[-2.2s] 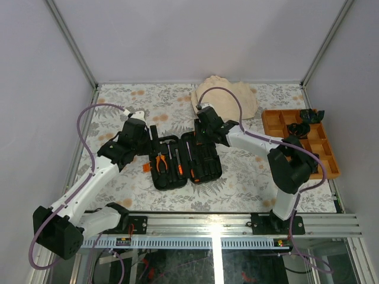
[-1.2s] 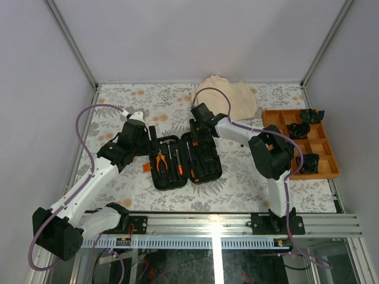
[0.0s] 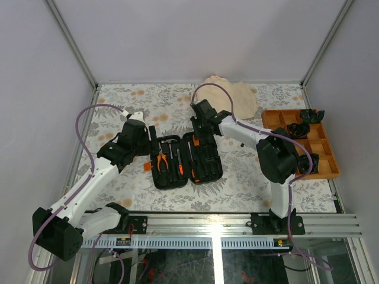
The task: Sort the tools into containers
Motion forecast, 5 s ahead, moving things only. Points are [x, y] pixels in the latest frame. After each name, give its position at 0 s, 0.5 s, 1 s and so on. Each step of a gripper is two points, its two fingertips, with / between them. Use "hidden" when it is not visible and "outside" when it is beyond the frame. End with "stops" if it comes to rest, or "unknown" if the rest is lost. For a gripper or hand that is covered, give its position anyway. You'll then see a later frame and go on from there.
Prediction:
robot's left gripper: [142, 147]/[157, 145] [142, 147]/[157, 145] [143, 148]/[157, 146] [150, 155]/[163, 152] [154, 159]/[166, 155] [155, 160]/[167, 157] [155, 161]/[167, 158] [155, 161]/[167, 158] [156, 164]/[167, 160] stops
robot's right gripper: [196, 138]/[197, 138] [196, 142]/[198, 142] [196, 143]/[201, 142] [198, 146]/[200, 146] [198, 149]/[199, 148] [197, 147]/[199, 146] [196, 144]/[197, 143] [197, 147]/[198, 147] [198, 147]/[198, 147] [199, 149]/[199, 149] [199, 150]/[199, 150]

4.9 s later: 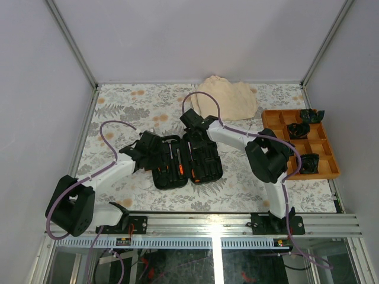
open black tool case: [187, 160] [187, 160] [183, 159] [182, 163] [184, 172] [184, 172] [184, 172] [185, 172] [188, 168] stops
large orange-handled screwdriver: [198, 149] [198, 149] [193, 147] [194, 151] [201, 162] [201, 162] [201, 162] [201, 161] [200, 155] stops
robot's left gripper: [158, 166]/[167, 163] [157, 166]/[167, 164] [158, 167]/[167, 164] [157, 166]/[166, 163] [157, 163]/[167, 160] [154, 151]/[165, 149] [151, 153]/[163, 152] stops
robot's right gripper: [199, 150]/[199, 150] [199, 152]/[199, 152] [194, 149]/[194, 149] [195, 152]/[195, 152] [200, 158]/[205, 156] [221, 148]/[229, 147] [219, 174]/[224, 174] [218, 180]/[220, 180] [219, 167]/[224, 167] [232, 144]/[240, 145] [242, 141]/[250, 142]

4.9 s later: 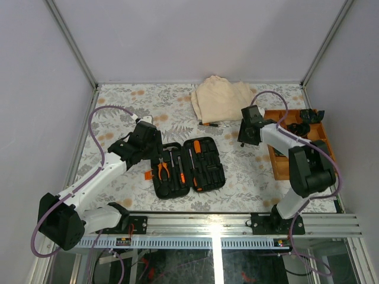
small orange and black screwdriver: [246, 137] [246, 137] [245, 137] [237, 138] [225, 145] [211, 158] [207, 166] [209, 171] [209, 172] stops
robot's left gripper: [150, 153]/[162, 152] [150, 153]/[162, 152] [150, 153]/[162, 152] [150, 153]/[162, 152] [150, 151]/[162, 149] [155, 151]/[166, 149] [157, 153]/[168, 151] stops
robot's right gripper: [242, 141]/[249, 142] [244, 136]/[249, 137] [246, 135]/[247, 135] [243, 129]/[245, 129] [224, 143]/[226, 143] [208, 157]/[210, 156] [205, 165]/[206, 165] [208, 170]/[209, 169] [210, 172]/[211, 172] [208, 172]/[212, 172] [209, 167]/[211, 166]

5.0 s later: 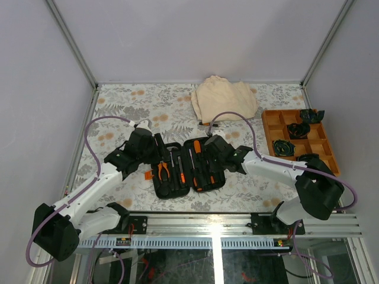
small orange and black screwdriver: [213, 125] [213, 125] [213, 125] [213, 125] [213, 125] [213, 125] [213, 125] [213, 125] [213, 125] [219, 131] [225, 139]
robot's left gripper: [159, 155]/[169, 153] [159, 156]/[170, 153] [159, 156]/[170, 153] [159, 156]/[170, 154] [160, 157]/[170, 154] [160, 157]/[170, 154] [157, 150]/[169, 148] [151, 151]/[163, 150] stops
robot's right gripper: [209, 167]/[212, 166] [210, 168]/[210, 167] [209, 168]/[210, 168] [209, 169]/[209, 169] [210, 171]/[210, 171] [208, 168]/[210, 168] [211, 133]/[217, 132] [214, 127]/[220, 124] [213, 127]/[218, 124] [214, 127]/[216, 126] [227, 141]/[228, 140]

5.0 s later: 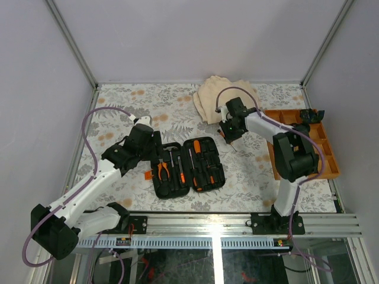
small orange and black screwdriver: [226, 139] [227, 146] [205, 165] [200, 162] [199, 162] [199, 162] [199, 160] [193, 151] [194, 139] stops
robot's left gripper: [151, 152]/[163, 151] [152, 152]/[166, 151] [165, 147]/[178, 148] [171, 141]/[183, 142] [183, 151]/[192, 155] [188, 161]/[192, 163] [189, 162]/[191, 163] [183, 156]/[185, 156] [183, 144]/[185, 145] stops
robot's right gripper: [227, 142]/[229, 141] [228, 150]/[229, 149] [207, 169]/[208, 168] [201, 163]/[202, 162] [199, 162]/[199, 161] [200, 162]/[200, 160] [200, 163]/[201, 159] [207, 153]/[213, 144] [202, 137]/[212, 134] [196, 133]/[200, 136] [193, 133]/[194, 136]

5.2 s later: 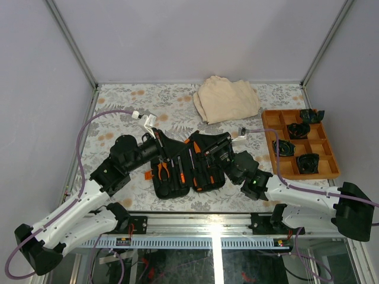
small orange and black screwdriver: [194, 136] [195, 136] [201, 137] [216, 143] [219, 153] [215, 163] [216, 169] [217, 171] stops
robot's left gripper: [186, 144]/[187, 144] [186, 144]/[188, 145] [182, 143]/[190, 146] [173, 145]/[185, 147] [158, 146]/[171, 144] [149, 148]/[167, 146] stops
robot's right gripper: [193, 133]/[194, 135] [192, 134]/[193, 136] [197, 136]/[197, 136] [215, 139]/[216, 139] [218, 147]/[219, 146] [213, 160]/[214, 159] [214, 167]/[215, 166] [215, 169]/[217, 169] [216, 170]/[219, 169] [216, 166]/[219, 165] [215, 167]/[217, 167]

